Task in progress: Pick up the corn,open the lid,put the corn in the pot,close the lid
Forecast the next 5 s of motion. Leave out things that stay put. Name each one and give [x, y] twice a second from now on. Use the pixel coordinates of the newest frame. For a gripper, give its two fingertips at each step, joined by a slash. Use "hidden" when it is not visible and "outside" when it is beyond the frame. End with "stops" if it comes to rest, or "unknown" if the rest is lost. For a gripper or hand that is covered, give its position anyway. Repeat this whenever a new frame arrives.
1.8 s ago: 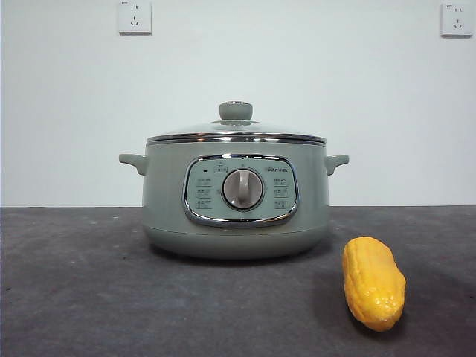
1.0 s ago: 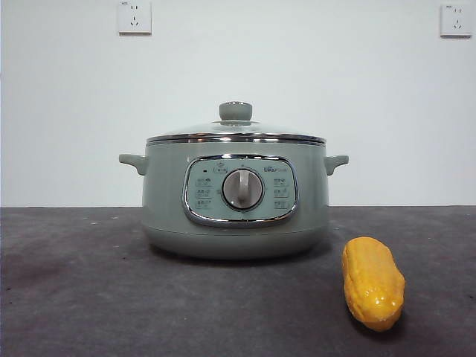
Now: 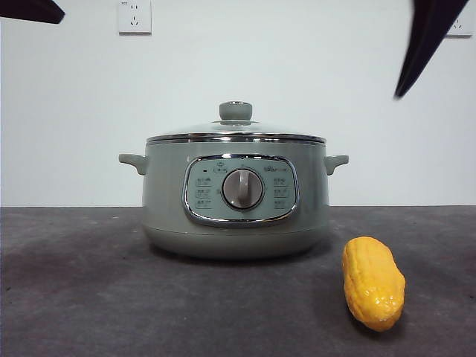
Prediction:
yellow corn cob: [373, 283] [373, 283] [373, 283] [408, 184] [442, 66] [454, 2] [455, 1] [454, 1] [454, 1] [438, 8] [348, 46]
glass pot lid: [236, 129] [236, 129] [236, 129] [236, 129] [236, 129] [236, 129] [236, 129] [236, 129] [236, 129] [227, 96] [160, 78]
left gripper: [59, 22]/[64, 15] [68, 39]/[73, 32] [70, 45]/[75, 37] [99, 48]/[104, 42] [133, 60]/[151, 51] [164, 86]/[204, 74] [203, 104]/[250, 91] [218, 115]/[262, 103] [222, 117]/[258, 111] [214, 78]/[244, 74] [151, 57]/[180, 56]
right gripper: [397, 97]/[475, 104] [342, 230]/[442, 238] [335, 288]/[416, 290] [372, 201]/[431, 198] [398, 131]/[446, 125] outside outside outside outside [385, 20]/[420, 16] [314, 53]/[349, 49]

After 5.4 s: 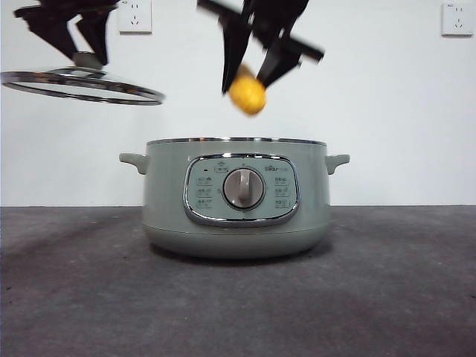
glass pot lid: [82, 83] [76, 82] [98, 82] [138, 82] [200, 84] [230, 113] [236, 129] stops
left gripper: [77, 62]/[106, 64] [68, 63]/[98, 63] [90, 63]/[119, 61] [129, 61]/[159, 58] [187, 60]/[220, 57] [217, 92]/[249, 90] [224, 115]/[254, 112] [206, 66]/[244, 59] [187, 13]/[232, 0] outside outside
right gripper: [224, 94]/[260, 91] [213, 168]/[243, 167] [236, 123]/[270, 124] [270, 48]/[302, 49] outside outside outside outside outside outside outside

